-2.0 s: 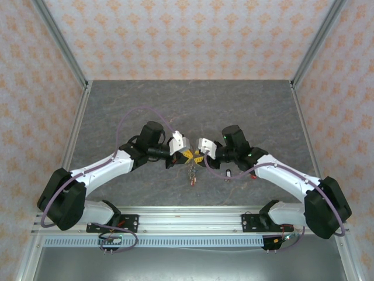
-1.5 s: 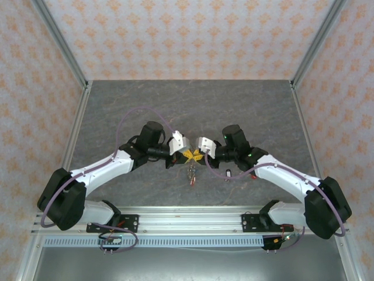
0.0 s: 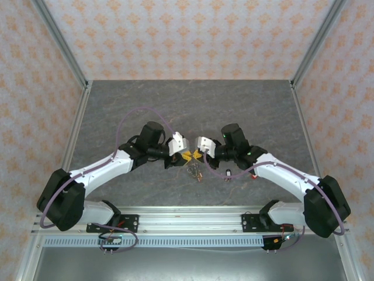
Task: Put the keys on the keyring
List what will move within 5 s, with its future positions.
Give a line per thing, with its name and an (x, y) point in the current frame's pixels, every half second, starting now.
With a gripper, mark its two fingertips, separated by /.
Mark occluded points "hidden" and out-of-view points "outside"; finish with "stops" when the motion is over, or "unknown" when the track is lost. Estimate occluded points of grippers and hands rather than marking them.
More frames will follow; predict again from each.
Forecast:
key with black tag: (227, 174) (227, 174) (227, 174) (227, 174) (227, 174) (227, 175) (227, 176) (227, 176) (227, 176) (224, 175) (219, 172)
robot's right gripper: (194, 155)/(194, 155) (194, 156)/(194, 156) (197, 154)/(198, 151) (215, 138)/(221, 136) (229, 162)/(235, 164) (228, 176)/(234, 177) (228, 179)/(233, 180) (229, 178)/(232, 178) (229, 176)/(234, 176) (223, 178)/(228, 178) (219, 170)/(224, 171)

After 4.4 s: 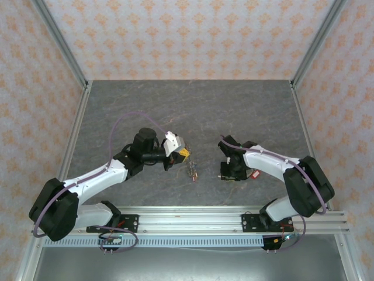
key with black tag: (226, 176) (220, 173) (217, 172) (218, 172) (218, 173) (216, 167) stops
robot's right gripper: (225, 179)/(231, 179) (218, 172)/(222, 173) (221, 168)/(226, 169) (220, 173)/(226, 173) (220, 173)/(223, 173) (218, 166)/(224, 166) (220, 162)/(227, 164) (219, 163)/(224, 166) (220, 164)/(225, 168) (220, 164)/(225, 168) (218, 165)/(222, 168)

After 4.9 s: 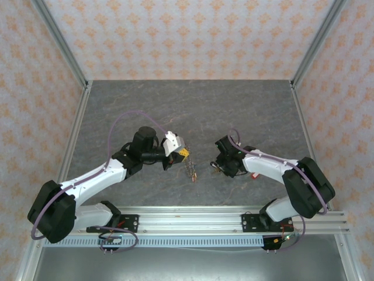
key with black tag: (216, 167) (215, 166) (217, 168) (217, 168) (218, 163) (216, 155) (209, 160) (204, 161) (201, 161) (198, 160) (197, 159)
robot's right gripper: (219, 165)/(223, 168) (219, 164)/(220, 166) (223, 165)/(223, 165) (223, 166)/(224, 167) (223, 166)/(223, 166) (219, 148)/(219, 148) (211, 154)/(211, 154) (205, 159)/(205, 159) (200, 158)/(200, 158) (198, 156)/(198, 156) (196, 154)/(196, 154)

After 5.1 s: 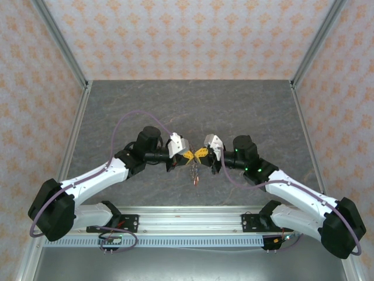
robot's right gripper: (196, 154)/(196, 154) (198, 152)/(198, 152) (200, 152)/(202, 149) (202, 157)/(204, 153) (199, 162)/(200, 158) (197, 160)/(197, 159) (199, 158)/(199, 158) (199, 159)/(199, 159) (197, 159)/(198, 158) (199, 159)/(199, 158) (200, 156)/(200, 156)

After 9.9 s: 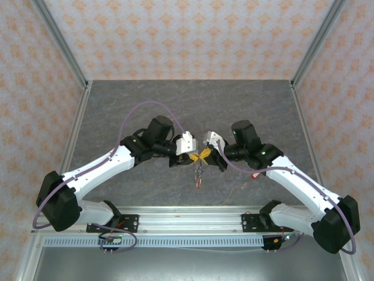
robot's right gripper: (201, 157)/(201, 157) (201, 157)/(201, 157) (202, 159)/(203, 155) (203, 157)/(203, 157) (202, 154)/(202, 154) (202, 156)/(202, 156) (200, 155)/(200, 155) (201, 157)/(202, 154) (201, 157)/(203, 153) (204, 158)/(207, 151) (207, 157)/(207, 156)

